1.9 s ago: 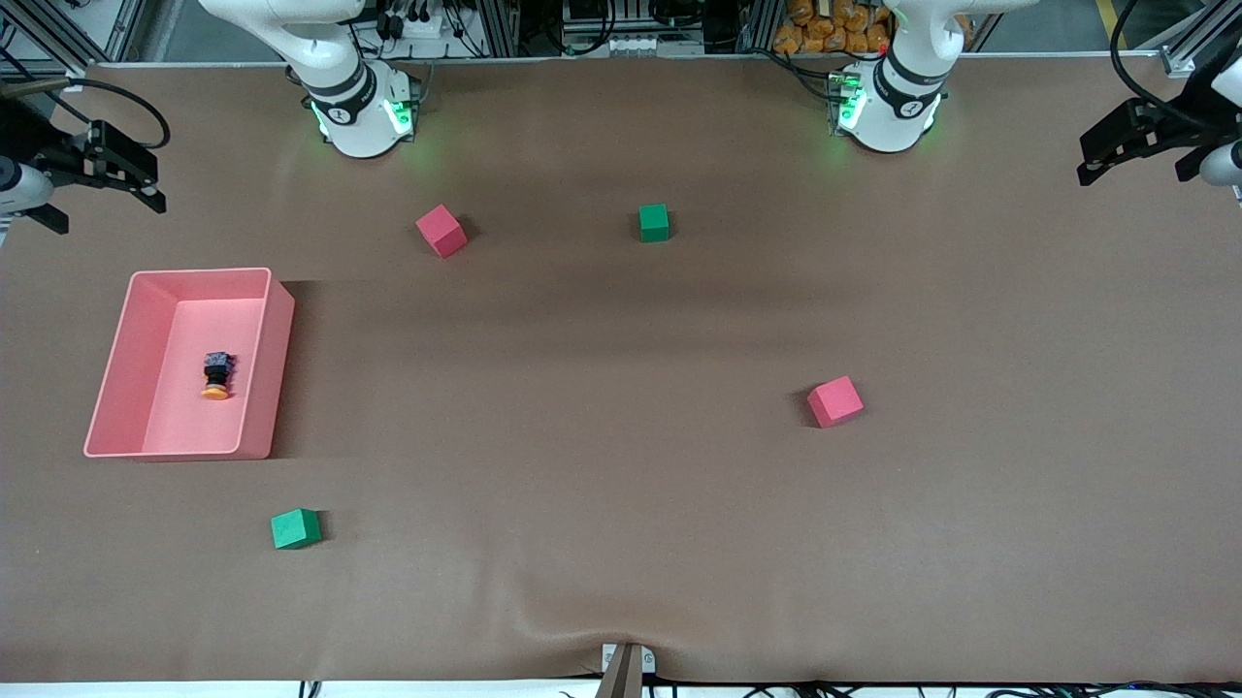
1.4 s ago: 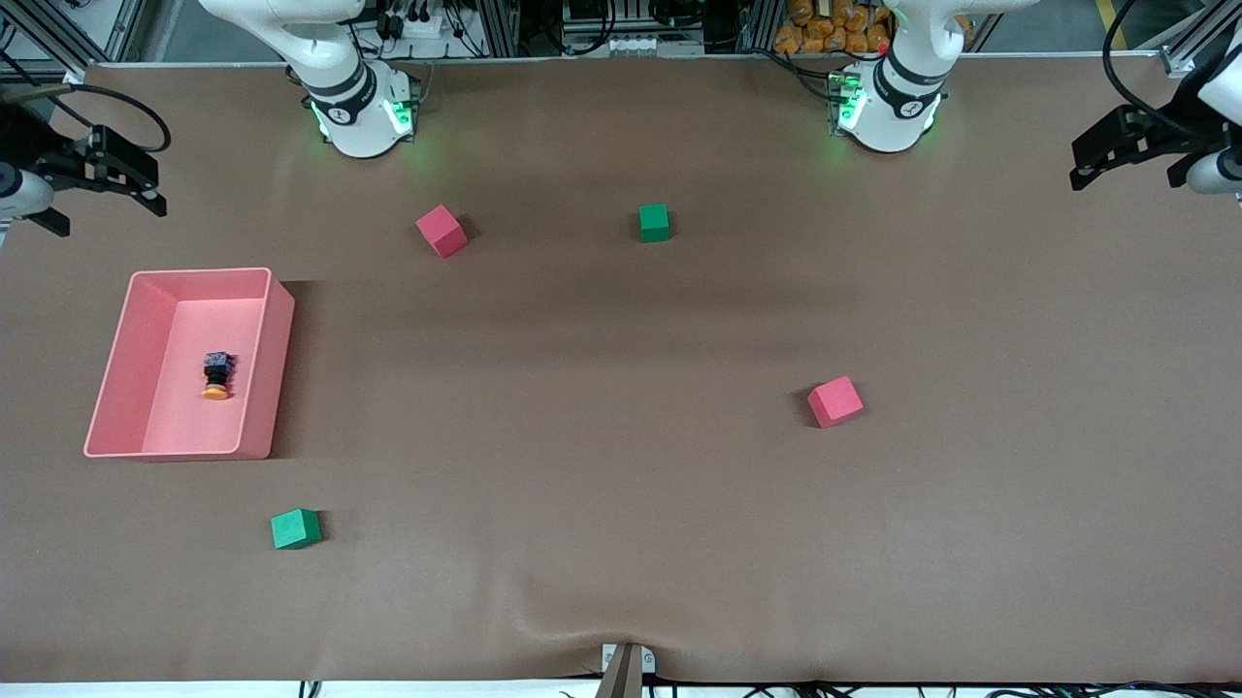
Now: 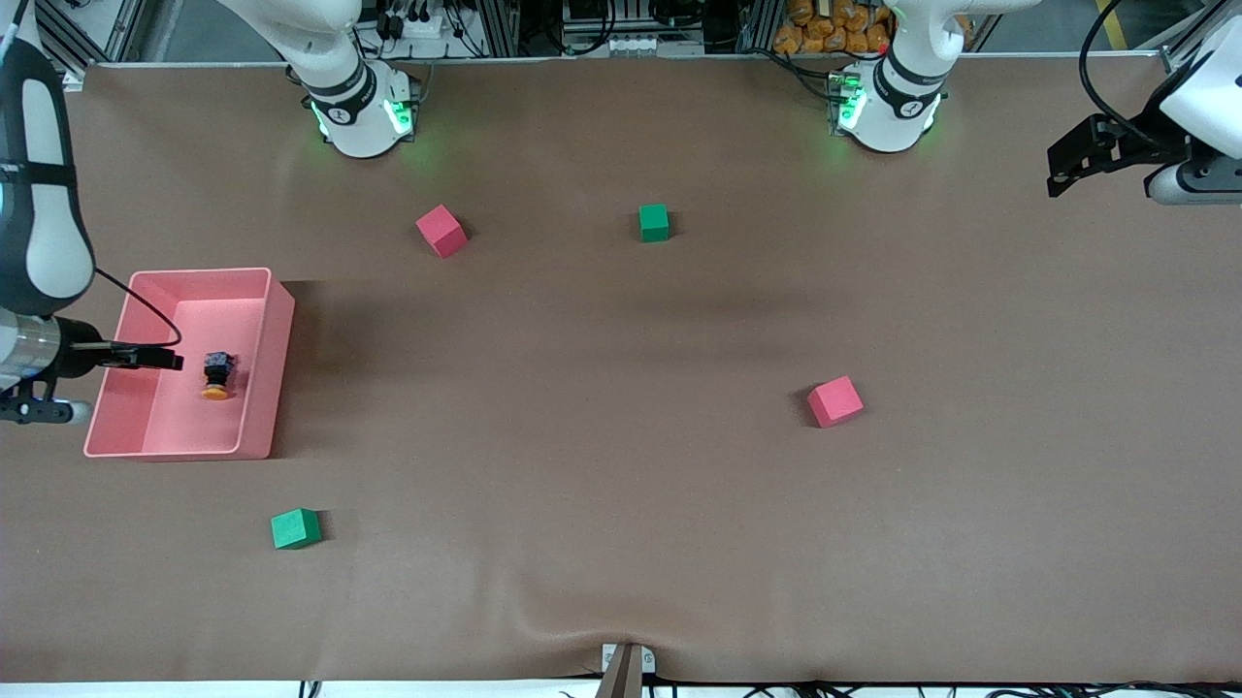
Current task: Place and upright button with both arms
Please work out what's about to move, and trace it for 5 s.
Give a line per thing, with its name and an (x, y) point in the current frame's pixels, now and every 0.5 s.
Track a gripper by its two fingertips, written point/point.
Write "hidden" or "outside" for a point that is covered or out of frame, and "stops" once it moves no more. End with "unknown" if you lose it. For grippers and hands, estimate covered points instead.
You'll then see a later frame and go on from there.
black push button with orange cap: (217, 374) (217, 374) (217, 374) (217, 374) (217, 373) (196, 374) (198, 382) (315, 400) (496, 407) (612, 387) (643, 366)
robot's left gripper: (1054, 190)/(1144, 189) (1045, 190)/(1135, 191) (1043, 190)/(1133, 191) (1041, 190)/(1131, 191) (1039, 194)/(1128, 194) (1040, 194)/(1130, 194) (1042, 194)/(1131, 194) (1047, 195)/(1136, 194) (1047, 194)/(1136, 194) (1046, 201)/(1134, 201) (998, 241)/(1076, 244)
robot's right gripper: (124, 360)/(178, 363) (152, 368)/(201, 370) (175, 378)/(222, 377) (192, 379)/(232, 378) (207, 379)/(223, 378) (199, 381)/(216, 380) (155, 390)/(174, 388) (301, 404)/(321, 405) (489, 421)/(507, 424) (607, 387)/(626, 386) (630, 370)/(647, 369)

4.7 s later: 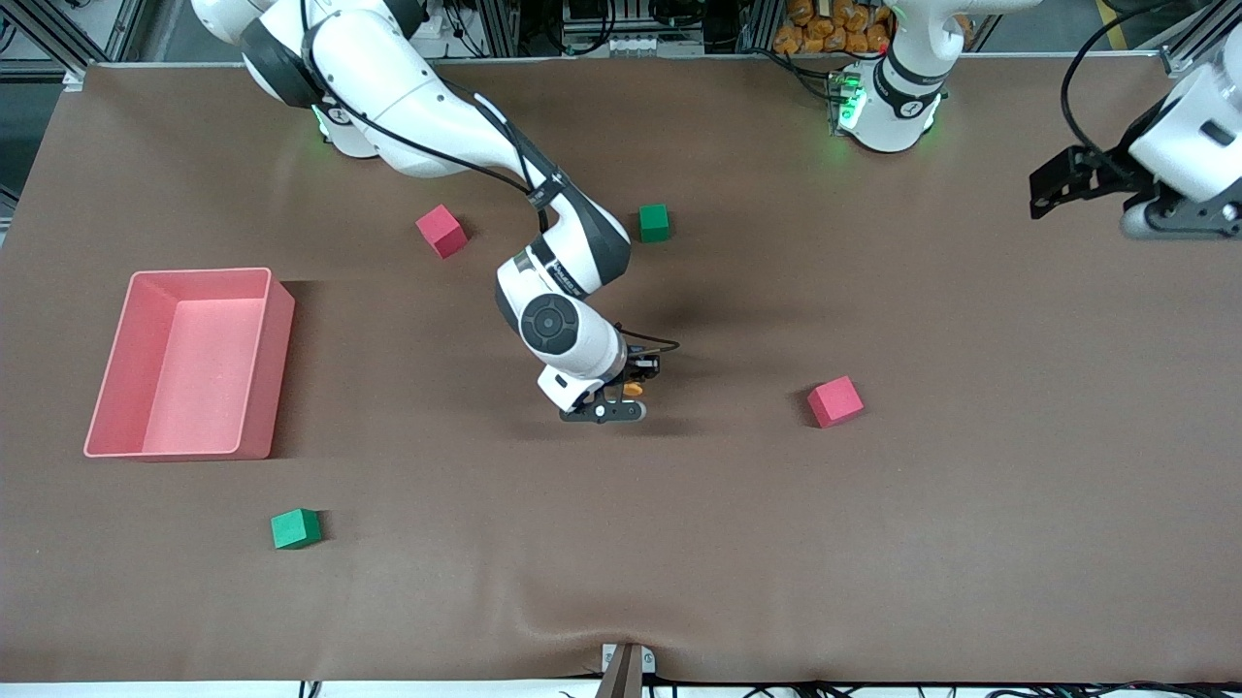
robot's left gripper: (1035, 213)/(1122, 214) (950, 260)/(1022, 266) (828, 261)/(891, 279) (762, 299)/(818, 319) (668, 325)/(721, 337) (644, 339)/(692, 343) (630, 339)/(676, 343) (635, 339)/(670, 342) (637, 338)/(667, 340) (640, 338)/(662, 340) (615, 344)/(638, 343)
robot's right gripper: (624, 377)/(641, 376) (638, 361)/(657, 359) (618, 375)/(666, 371) (497, 435)/(552, 428) (264, 446)/(321, 432) (122, 383)/(196, 361) (87, 264)/(167, 260) (101, 238)/(182, 232) (64, 238)/(152, 225) (68, 224)/(154, 211) (57, 222)/(143, 211)

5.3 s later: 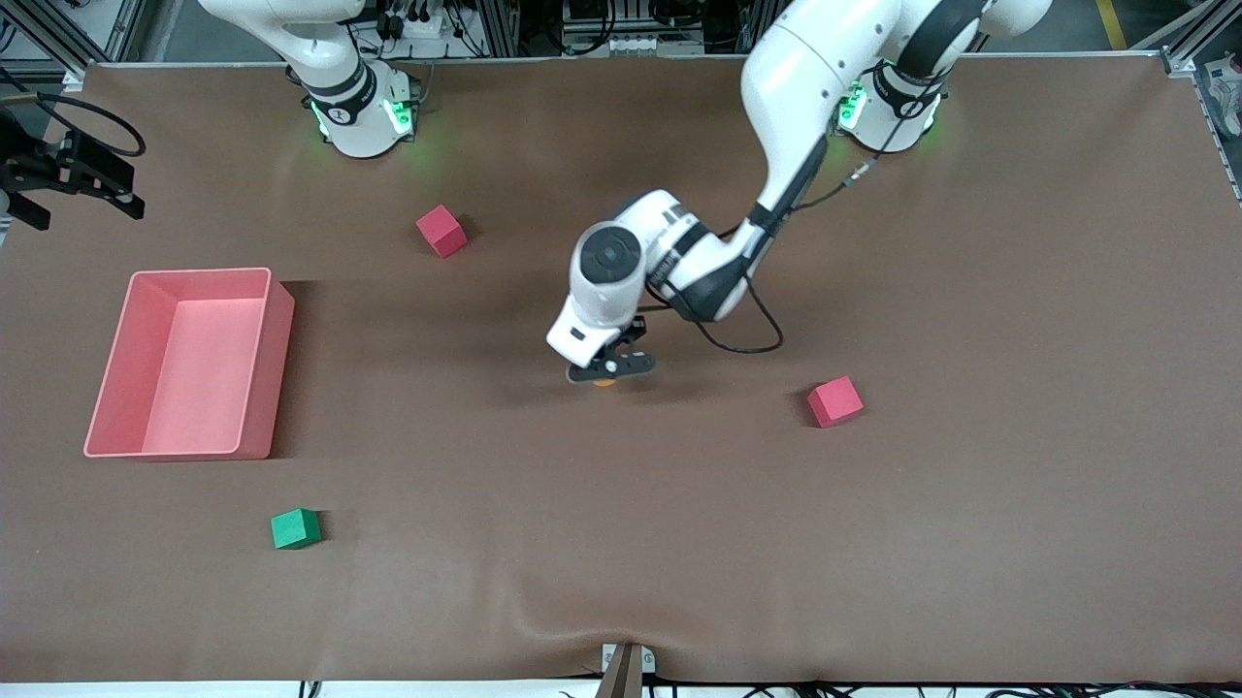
black push button with orange cap: (609, 361) (595, 377) (579, 387) (564, 392) (562, 391) (563, 386) stops
robot's left gripper: (585, 349)/(608, 346) (578, 377)/(601, 371) (571, 387)/(594, 382) (558, 395)/(581, 394) (557, 392)/(579, 393) (558, 389)/(580, 390) (541, 377)/(588, 379) (514, 335)/(564, 332) (497, 296)/(545, 281) (495, 278)/(543, 256) (561, 251)/(613, 221)

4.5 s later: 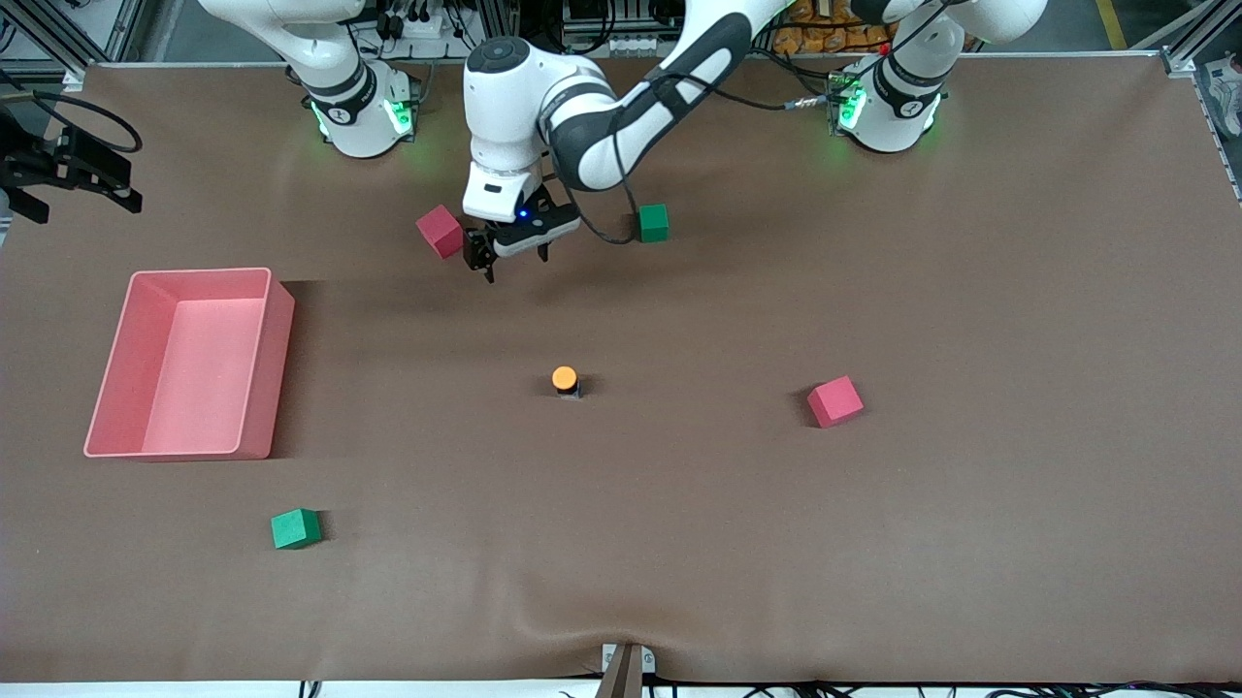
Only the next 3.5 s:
robot's left gripper: (491, 279)/(540, 258) (550, 254)/(602, 225) (648, 251)/(714, 232) (781, 264)/(857, 260) (937, 255)/(1018, 257) (1044, 263)/(1128, 264) (1081, 264)/(1167, 263) (1078, 234)/(1166, 231)

